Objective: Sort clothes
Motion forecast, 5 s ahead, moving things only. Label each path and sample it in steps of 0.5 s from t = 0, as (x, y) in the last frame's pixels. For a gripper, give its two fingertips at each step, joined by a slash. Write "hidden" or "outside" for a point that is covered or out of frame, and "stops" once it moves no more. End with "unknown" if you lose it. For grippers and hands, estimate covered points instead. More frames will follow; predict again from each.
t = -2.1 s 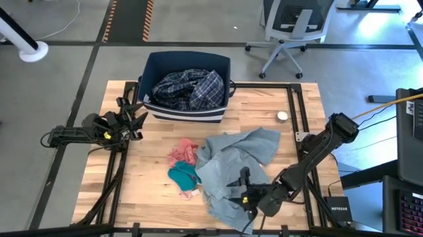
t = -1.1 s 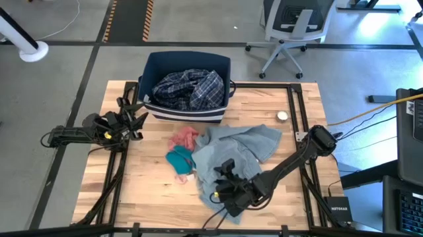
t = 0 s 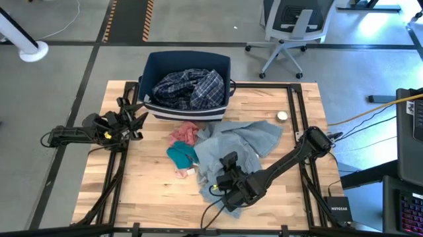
light blue jeans: (233, 158) (233, 157) (233, 155) (234, 141) (233, 130) (215, 120) (212, 127) (211, 131) stops
robot's right gripper: (221, 159)/(221, 159) (227, 147)/(227, 146) (237, 126)/(237, 126) (254, 93)/(255, 92) (241, 69)/(242, 68) (220, 34)/(220, 33) (190, 50)/(191, 49) (190, 72)/(191, 64) (212, 101)/(211, 90) (233, 135)/(232, 126) (239, 130)/(243, 123)

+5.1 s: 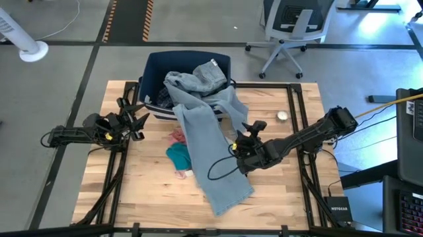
robot's right gripper: (238, 130)/(242, 123) (231, 123)/(237, 116) (228, 121)/(233, 114) (234, 116)/(237, 112) (239, 133)/(241, 127) (233, 134)/(238, 126) (230, 123)/(237, 115) (235, 115)/(242, 109) (226, 125)/(232, 117) (226, 116)/(232, 108) (230, 110)/(230, 109)

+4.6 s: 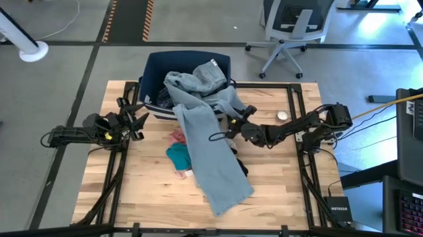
light blue jeans: (209, 132) (207, 132) (200, 133) (198, 131) (198, 132) (198, 133) (198, 133) (198, 134) (198, 134) (198, 134) (196, 130)
navy striped fabric bin: (185, 86) (183, 86) (175, 88) stops
robot's right gripper: (227, 115)/(232, 108) (228, 106)/(229, 105) (219, 89)/(219, 88) (204, 69)/(204, 67) (195, 78)/(196, 73) (211, 86)/(211, 74) (217, 131)/(213, 121) (224, 145)/(222, 135) (217, 149)/(215, 139) (210, 159)/(207, 149) (202, 156)/(202, 155)

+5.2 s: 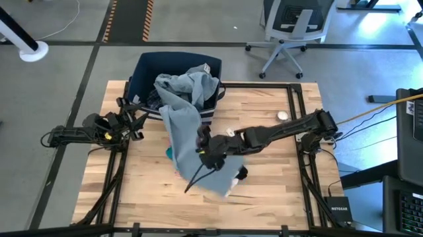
light blue jeans: (196, 128) (191, 103) (186, 78) (184, 89) (183, 92) (187, 89) stops
robot's right gripper: (194, 147)/(194, 146) (187, 87)/(187, 86) (187, 41)/(187, 40) (191, 64)/(192, 63) (198, 70)/(198, 69) (206, 60)/(208, 51) (194, 58)/(197, 47) (193, 57)/(197, 47) (198, 117)/(195, 107) (220, 173)/(215, 165) (227, 171)/(223, 163)

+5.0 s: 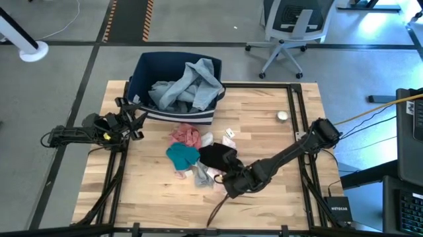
black garment: (221, 159) (219, 158) (216, 157) (197, 150) (186, 117) (181, 82) (185, 88) (184, 95) (183, 97) (183, 99) (182, 108)
robot's left gripper: (144, 104)/(148, 112) (144, 104)/(148, 112) (144, 104)/(147, 112) (144, 104)/(147, 112) (144, 104)/(147, 112) (143, 104)/(147, 112) (144, 104)/(148, 112) (144, 104)/(148, 112) (141, 103)/(145, 111) (144, 105)/(148, 113) (173, 118)/(174, 127)
robot's right gripper: (227, 171)/(223, 163) (229, 169)/(226, 161) (226, 161)/(225, 160) (206, 143)/(206, 143) (183, 105)/(183, 104) (184, 61)/(185, 59) (198, 73)/(199, 65) (216, 102)/(215, 91) (230, 139)/(229, 132) (235, 158)/(238, 150) (237, 155)/(241, 148)

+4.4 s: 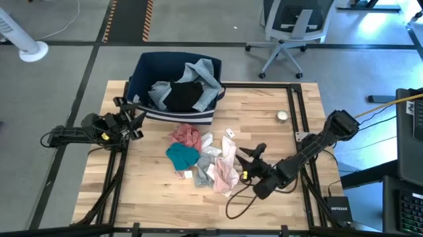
light blue jeans: (187, 87) (186, 92) (184, 97) (182, 102) (181, 135) (181, 125) (180, 111) (180, 94) (180, 94) (177, 106) (176, 114)
navy striped fabric bin: (175, 88) (173, 92) (171, 96) (169, 100) (167, 115) (167, 111) (169, 105) (171, 94) (174, 88) (172, 100) (170, 107)
black garment: (183, 97) (182, 106) (181, 116) (180, 125) (172, 157) (173, 156) (174, 149) (174, 136) (175, 129) (173, 136) (170, 142)
teal garment: (182, 155) (183, 156) (183, 156) (183, 157) (182, 163) hidden (184, 160) (182, 161) (182, 160) (181, 167) (181, 177)
coral pink garment: (186, 137) (186, 138) (187, 139) (187, 140) hidden hidden hidden (190, 142) (189, 142) (188, 149) (188, 157)
gray garment: (205, 171) (205, 171) (205, 171) (205, 171) (206, 172) (206, 172) (206, 172) (206, 172) (206, 172) (208, 177) (210, 184)
robot's left gripper: (142, 103)/(146, 111) (167, 113)/(168, 122) (184, 125)/(185, 133) (181, 145)/(180, 154) (181, 127)/(182, 135) (181, 111)/(184, 120) (168, 72)/(175, 79) (159, 60)/(166, 64) (166, 77)/(172, 82) (165, 105)/(168, 110) (160, 85)/(163, 91)

